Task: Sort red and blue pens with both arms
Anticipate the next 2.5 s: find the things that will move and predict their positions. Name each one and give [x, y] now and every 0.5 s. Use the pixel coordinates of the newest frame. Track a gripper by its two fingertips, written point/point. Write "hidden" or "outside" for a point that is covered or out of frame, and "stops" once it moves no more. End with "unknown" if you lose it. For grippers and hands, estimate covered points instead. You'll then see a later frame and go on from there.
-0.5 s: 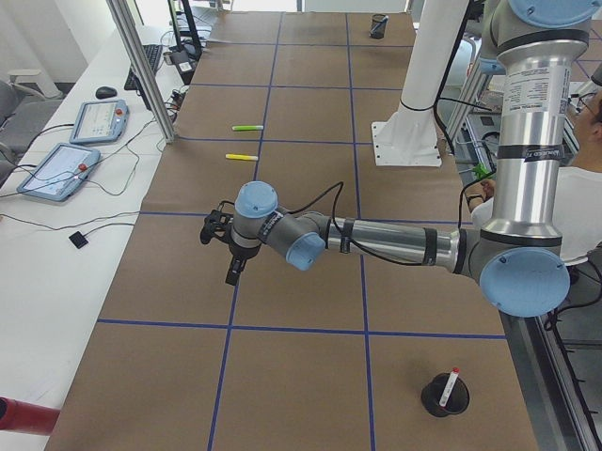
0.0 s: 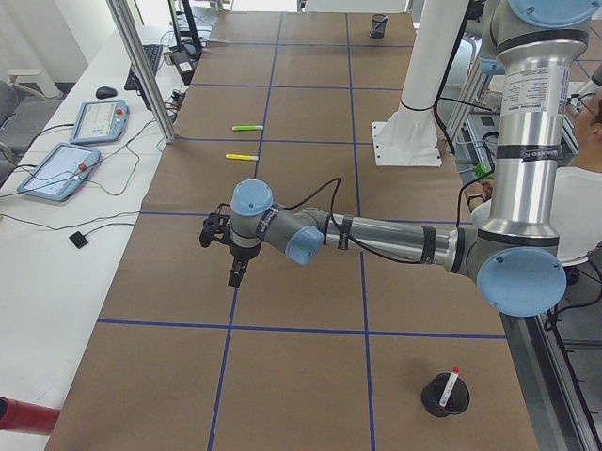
robot's left gripper: [235, 283]/[246, 256] [240, 279]/[248, 251] [250, 280]/[257, 252] [252, 292]/[255, 263] [253, 300]/[254, 269] [253, 298]/[255, 266]
robot's right gripper: [302, 9]/[301, 4] [296, 27]/[294, 20] [296, 30]/[294, 22] [297, 24]/[296, 17] stops

